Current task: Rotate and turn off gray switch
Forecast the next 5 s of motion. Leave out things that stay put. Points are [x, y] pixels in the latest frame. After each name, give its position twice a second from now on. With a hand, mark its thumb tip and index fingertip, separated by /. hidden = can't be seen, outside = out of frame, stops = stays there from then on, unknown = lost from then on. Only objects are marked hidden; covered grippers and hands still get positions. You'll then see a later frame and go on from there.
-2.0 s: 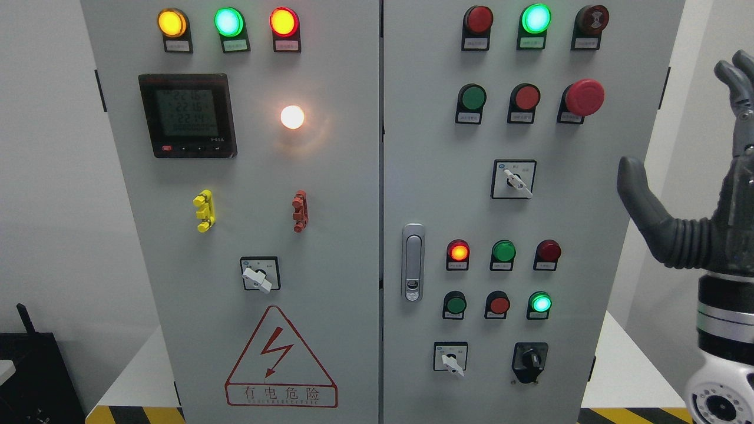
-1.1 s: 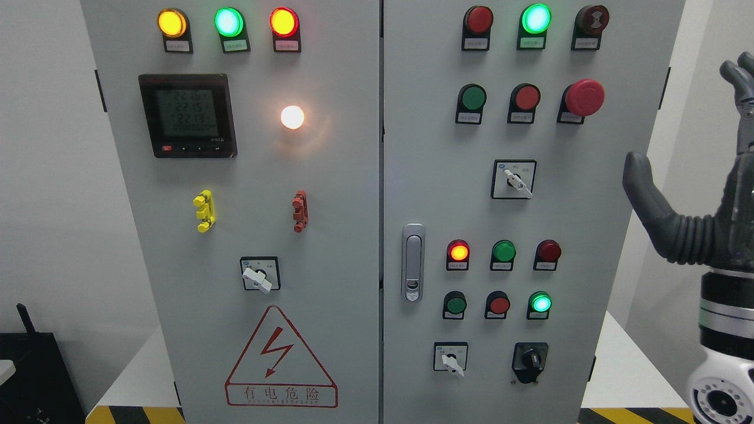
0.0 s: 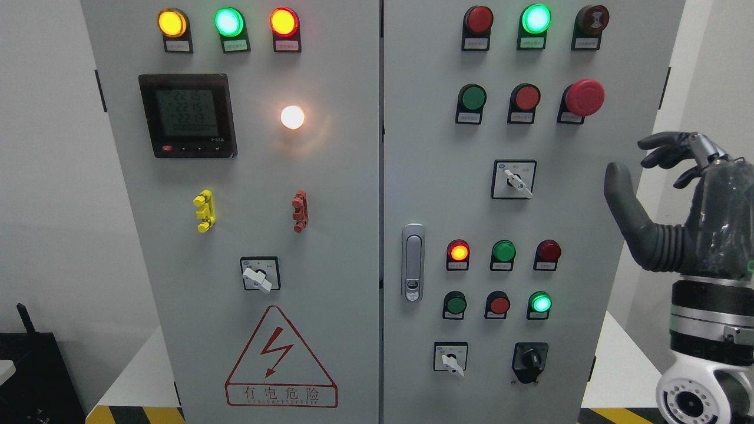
gray five-fingered robot hand: [615, 167]/[641, 144] [583, 185]/[603, 184] [557, 195]/[581, 196] [537, 200]/[564, 200] [522, 197]/[550, 197] [512, 192]/[542, 191] [505, 190]/[537, 186] [502, 189]/[533, 185] stops

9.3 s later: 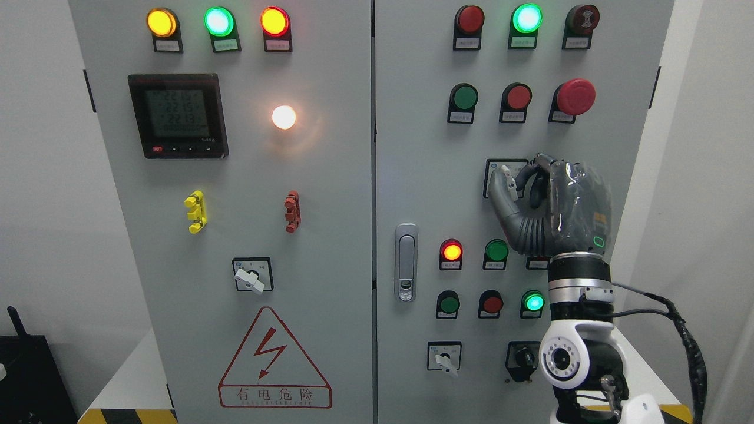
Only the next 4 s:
gray five-fingered robot hand: [496, 174]/[517, 183] [497, 174]/[519, 183] [498, 173]/[521, 183] [501, 175]/[524, 186] [512, 187]/[533, 198] [523, 199]/[543, 210] [525, 221]/[560, 193] [528, 243]/[578, 177] [529, 256]/[588, 167]

